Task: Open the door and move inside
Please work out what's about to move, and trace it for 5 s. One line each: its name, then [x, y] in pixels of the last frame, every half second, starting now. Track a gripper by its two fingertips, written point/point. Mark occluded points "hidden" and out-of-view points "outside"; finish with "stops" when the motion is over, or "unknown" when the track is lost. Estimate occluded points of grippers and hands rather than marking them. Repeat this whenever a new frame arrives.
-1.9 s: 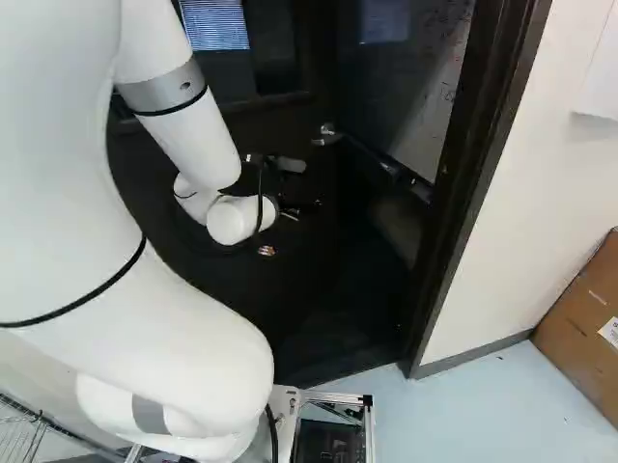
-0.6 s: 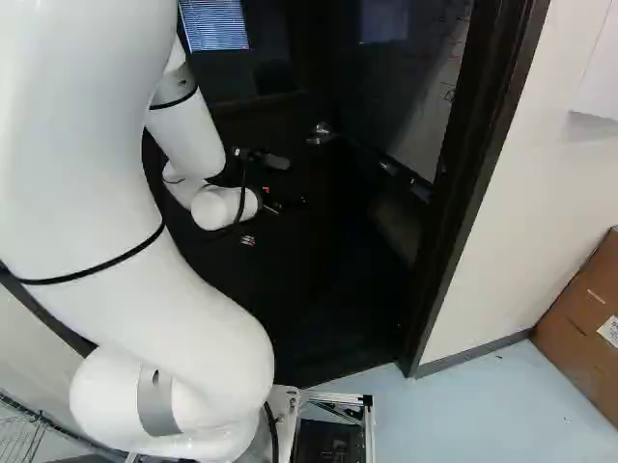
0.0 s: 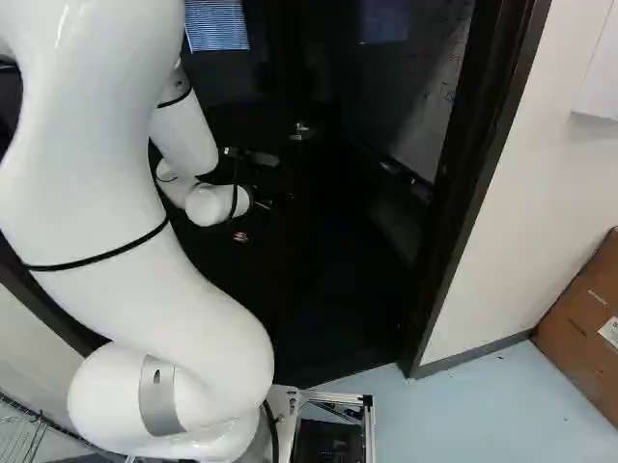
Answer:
dark door with window and silver handle: [196, 170] [191, 169] [182, 168] [173, 166] [164, 165] [155, 164] [146, 164] [138, 163] [129, 163] [120, 164] [116, 165]
black robot gripper: [289, 194]/[294, 197] [280, 193]/[285, 195] [268, 190]/[273, 192] [256, 187]/[261, 189] [245, 185]/[250, 187] [233, 183]/[238, 185] [224, 182]/[229, 183] [216, 181]/[221, 182] [210, 180]/[215, 181] [208, 178]/[213, 179] [216, 177]/[221, 178]

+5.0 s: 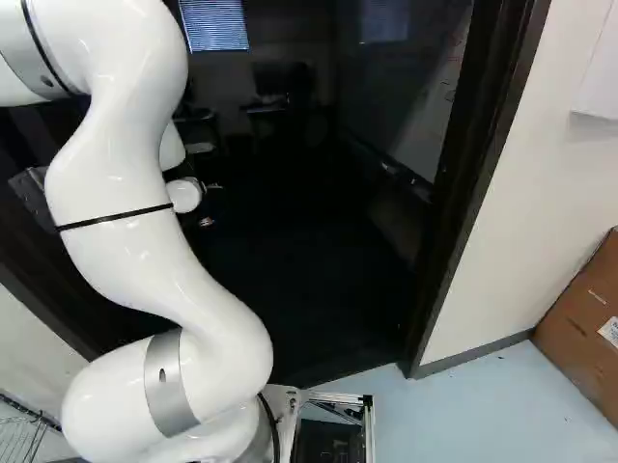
black robot gripper: [216, 177]/[221, 178] [229, 176]/[234, 176] [241, 175]/[246, 176] [252, 175]/[257, 176] [260, 176]/[264, 177] [263, 178]/[268, 179] [271, 182]/[276, 183] [281, 191]/[286, 192] [290, 202]/[294, 203] [294, 208]/[299, 209] [294, 209]/[299, 210]

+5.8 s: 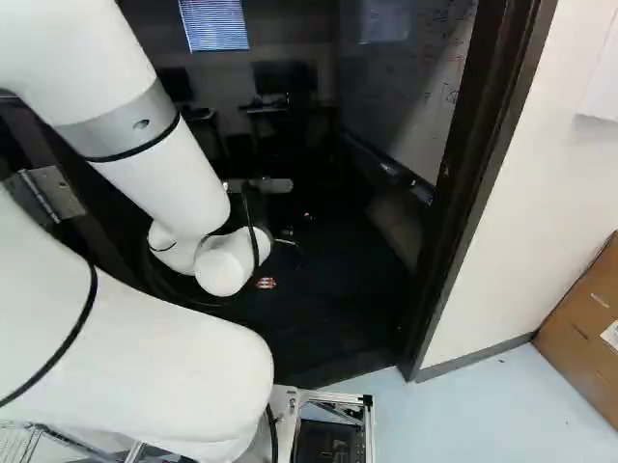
dark door with window and silver handle: [109, 170] [102, 177] [100, 186] [108, 198] [108, 212] [98, 226] [89, 240] [79, 256] [71, 275] [66, 294] [60, 316]

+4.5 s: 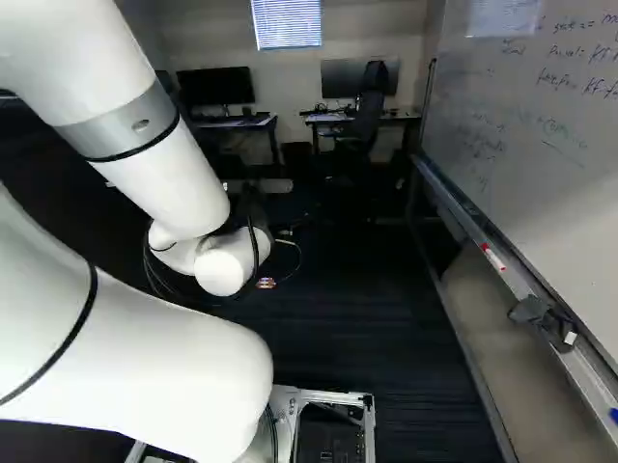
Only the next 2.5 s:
dark door with window and silver handle: [66, 294] [60, 316] [54, 340] [46, 359] hidden hidden

